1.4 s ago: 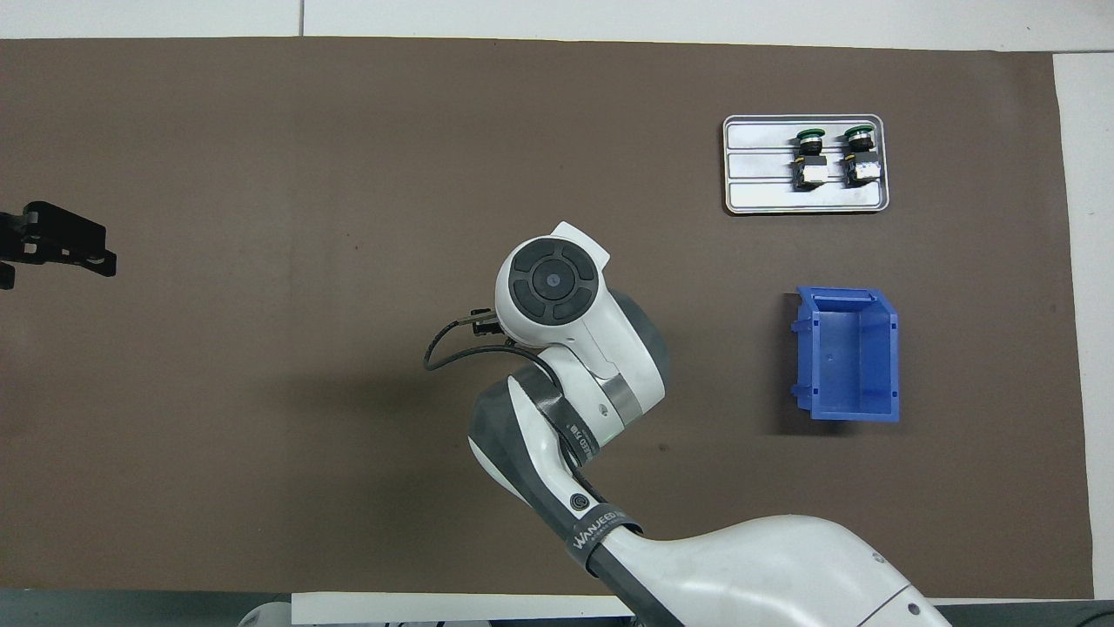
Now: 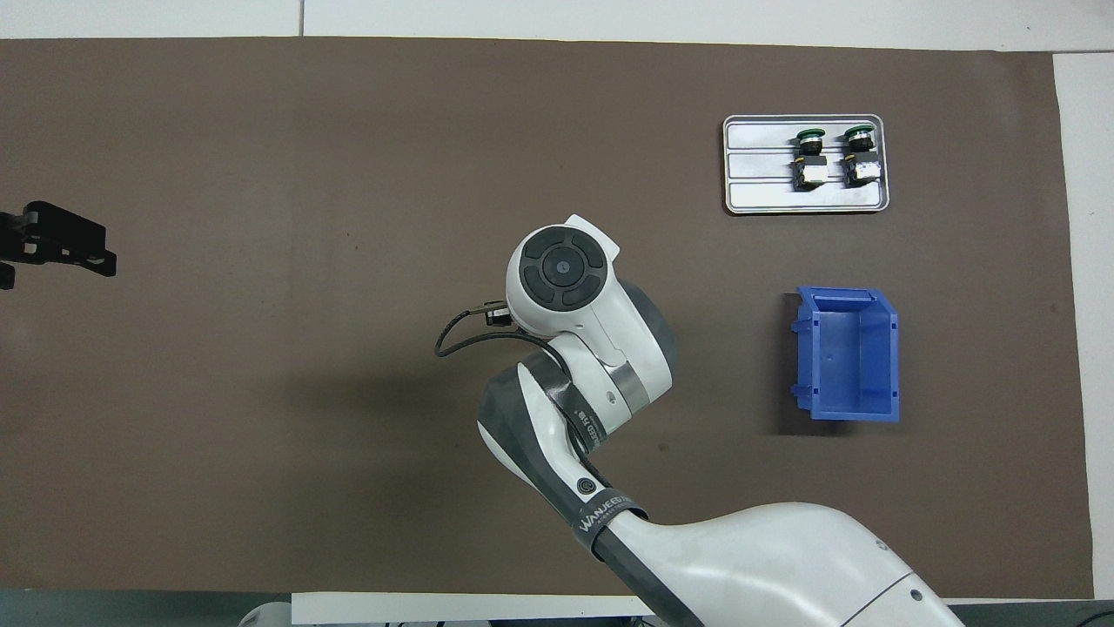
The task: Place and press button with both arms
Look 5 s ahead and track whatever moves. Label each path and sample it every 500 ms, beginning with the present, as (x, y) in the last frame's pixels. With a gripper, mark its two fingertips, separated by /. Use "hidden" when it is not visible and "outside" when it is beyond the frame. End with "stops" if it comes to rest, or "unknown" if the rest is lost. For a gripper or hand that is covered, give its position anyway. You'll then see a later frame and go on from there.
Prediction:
green push button: hidden hidden hidden (750, 287) (826, 301) (875, 320) (874, 320) (864, 320) (843, 341) (846, 350) (849, 358)
robot's right gripper: (553, 312)/(522, 316) (552, 313)/(524, 316) (592, 286)/(562, 288) (722, 270)/(688, 267) (857, 292)/(822, 281) (932, 320)/(897, 306) (902, 317)/(872, 300) (882, 318)/(855, 301) (860, 342)/(833, 324) (863, 353)/(836, 335) (867, 357)/(841, 340)

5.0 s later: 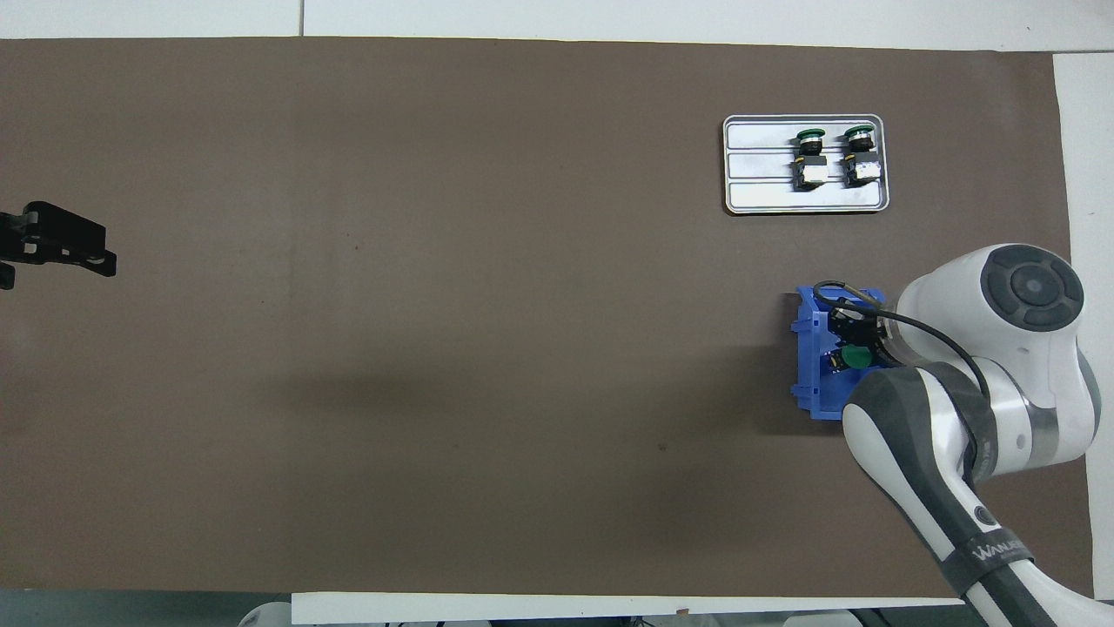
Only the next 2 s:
robot's right gripper: (868, 357)/(841, 340) (872, 360)/(838, 338) (881, 361)/(833, 331) (940, 307)/(872, 286) (982, 279)/(892, 258)

